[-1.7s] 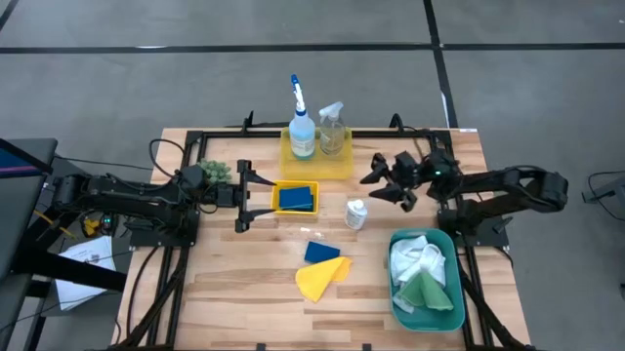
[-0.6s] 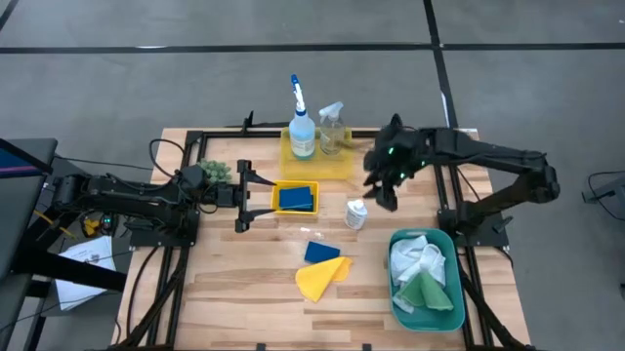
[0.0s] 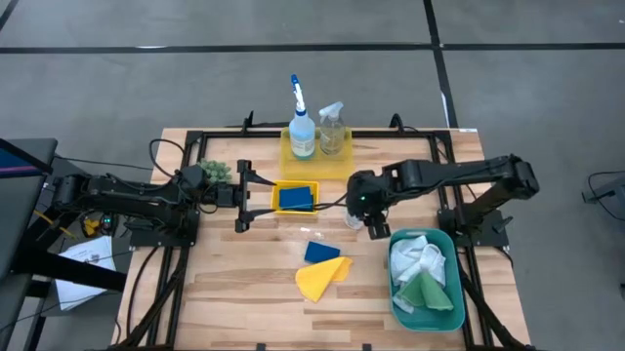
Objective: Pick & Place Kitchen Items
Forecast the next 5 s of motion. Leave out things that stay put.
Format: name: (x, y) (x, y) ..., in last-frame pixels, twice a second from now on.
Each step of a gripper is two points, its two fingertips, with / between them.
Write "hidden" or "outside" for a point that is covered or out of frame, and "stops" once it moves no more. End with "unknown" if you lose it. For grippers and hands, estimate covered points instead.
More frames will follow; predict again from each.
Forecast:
small white bottle: (355, 214) (355, 214) (355, 214) (355, 214) (354, 215) (350, 213) (343, 198) (336, 180) (332, 157) (321, 154) (320, 147)
robot's right gripper: (359, 219)/(356, 207) (354, 209)/(352, 196) (357, 213)/(355, 201) (357, 212)/(355, 202) (355, 210)/(354, 203) (353, 208)/(352, 201) (347, 194)/(347, 187) (343, 170)/(346, 164) (341, 146)/(345, 143) (329, 143)/(333, 139) (320, 133)/(325, 129)

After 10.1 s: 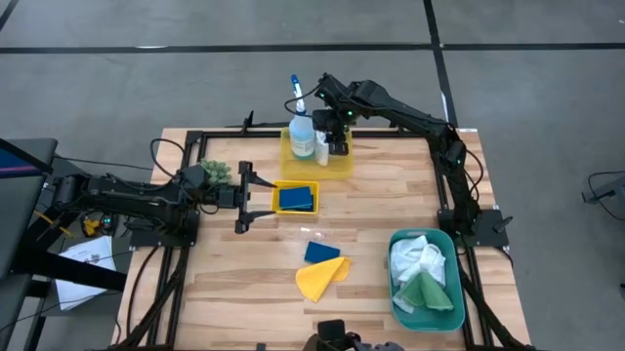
robot's left gripper: (278, 188)/(277, 212) (278, 189)/(277, 212) (278, 189)/(277, 212) (279, 189)/(277, 212) (279, 185)/(279, 208) (279, 185)/(279, 208) (279, 184)/(279, 208) (277, 189)/(276, 213) (281, 188)/(282, 213) (315, 226)/(308, 255) (344, 249)/(331, 274)
robot's right gripper: (325, 142)/(324, 133) (322, 146)/(322, 137) (316, 140)/(316, 137) (315, 137)/(315, 137) (332, 126)/(332, 126) (361, 152)/(361, 152) (393, 187)/(393, 187) (416, 183)/(416, 183) (411, 189)/(410, 178) stops

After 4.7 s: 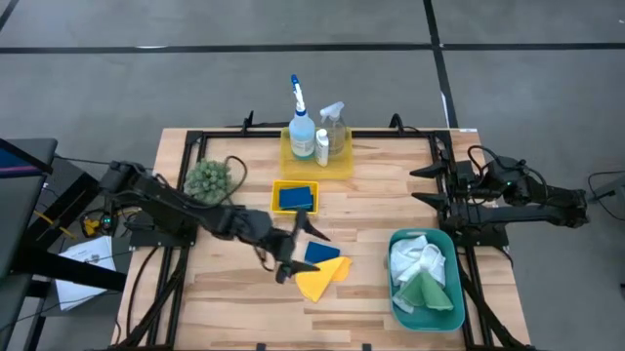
yellow cloth: (321, 278) (321, 278) (321, 278) (322, 278) (323, 277) (323, 277) (323, 275) (325, 270) (309, 235) (299, 190) (315, 189)
robot's left gripper: (329, 239)/(319, 267) (347, 252)/(333, 275) (335, 252)/(323, 274) (327, 259)/(318, 279) (325, 263)/(317, 280) (322, 267)/(319, 273) (321, 271)/(321, 271) (322, 267)/(322, 267) (300, 235)/(300, 235) (288, 192)/(288, 192) (302, 191)/(302, 191)
robot's right gripper: (410, 194)/(408, 174) (410, 194)/(408, 174) (411, 196)/(408, 176) (409, 204)/(405, 184) (409, 205)/(404, 184) (409, 205)/(404, 184) (409, 205)/(404, 185) (409, 205)/(404, 184) (406, 205)/(402, 185) (392, 210)/(388, 188) (379, 211)/(376, 188)

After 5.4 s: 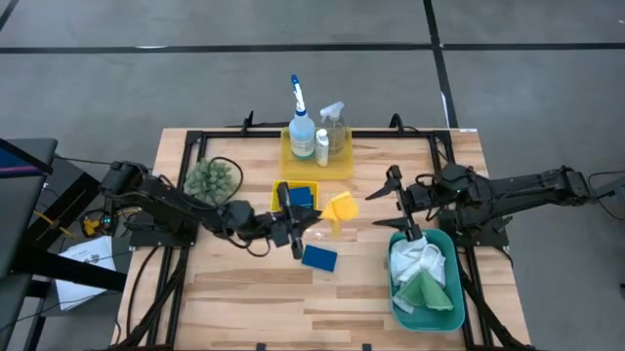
robot's left gripper: (326, 214)/(326, 214) (334, 209)/(334, 209) (336, 215)/(336, 216) (337, 206)/(337, 206) (337, 206)/(337, 206) (337, 207)/(337, 207) (337, 207)/(337, 207) (334, 197)/(336, 204) (308, 172)/(314, 184) (283, 194)/(284, 206) (264, 189)/(266, 199)
robot's right gripper: (373, 222)/(366, 200) (376, 231)/(367, 209) (366, 227)/(359, 204) (360, 227)/(352, 205) (356, 222)/(351, 199) (354, 215)/(352, 206) (353, 211)/(353, 211) stops

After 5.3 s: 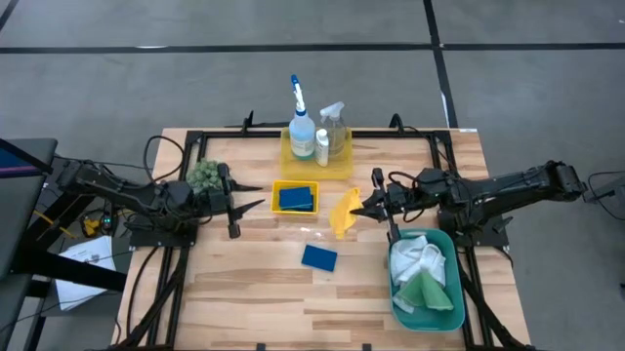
yellow cloth: (345, 213) (346, 213) (358, 224) (371, 236) (384, 240) (398, 243) (400, 246) (404, 252) (412, 267) (416, 276) (417, 278)
robot's left gripper: (264, 189)/(266, 199) (266, 209)/(265, 219) stops
robot's right gripper: (350, 211)/(350, 211) (350, 212)/(350, 212) (354, 211)/(354, 211) (377, 234)/(377, 234) (396, 241)/(396, 241) (405, 244)/(405, 244) (411, 250)/(411, 250) (417, 261)/(417, 261) (429, 276)/(429, 276) (444, 285)/(444, 285) (446, 284)/(446, 284)

